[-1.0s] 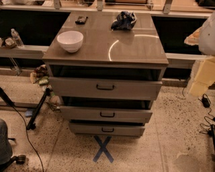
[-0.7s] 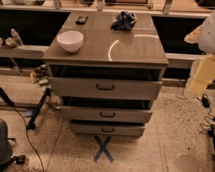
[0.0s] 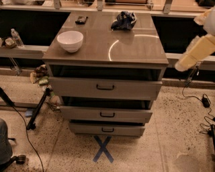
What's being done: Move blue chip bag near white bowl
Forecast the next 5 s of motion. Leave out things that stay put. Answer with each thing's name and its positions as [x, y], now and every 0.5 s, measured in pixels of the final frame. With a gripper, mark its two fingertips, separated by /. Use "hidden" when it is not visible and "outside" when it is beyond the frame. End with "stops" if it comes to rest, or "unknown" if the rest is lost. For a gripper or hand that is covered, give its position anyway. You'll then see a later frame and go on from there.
robot gripper: [178, 68]/[182, 58] [162, 54]/[167, 47] [146, 41]/[152, 35] [146, 35]/[151, 30] [143, 34]/[148, 30] [135, 30]/[139, 26] [132, 26]/[135, 22] [130, 23]/[133, 19] [128, 23]/[130, 19] [126, 23]/[128, 19] [125, 23]/[126, 19]

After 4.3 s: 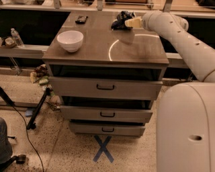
blue chip bag: [124, 21] [124, 21] [123, 22] [122, 22] [122, 21] [122, 19] [118, 22] [112, 29] [106, 35] [102, 35] [101, 37]
robot gripper: [126, 24]/[128, 19] [125, 23]/[127, 19] [124, 22]/[125, 20] [123, 22]/[123, 20] [123, 20]/[123, 19] [123, 18]/[124, 16] [119, 21]/[120, 20] [113, 28]/[114, 26] [107, 34]/[108, 33] [103, 33]/[104, 31] [101, 32]/[103, 30]

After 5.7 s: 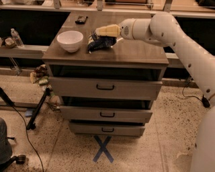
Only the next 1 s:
robot gripper: [96, 32]/[101, 28] [100, 30]/[105, 26] [116, 24]/[119, 20]

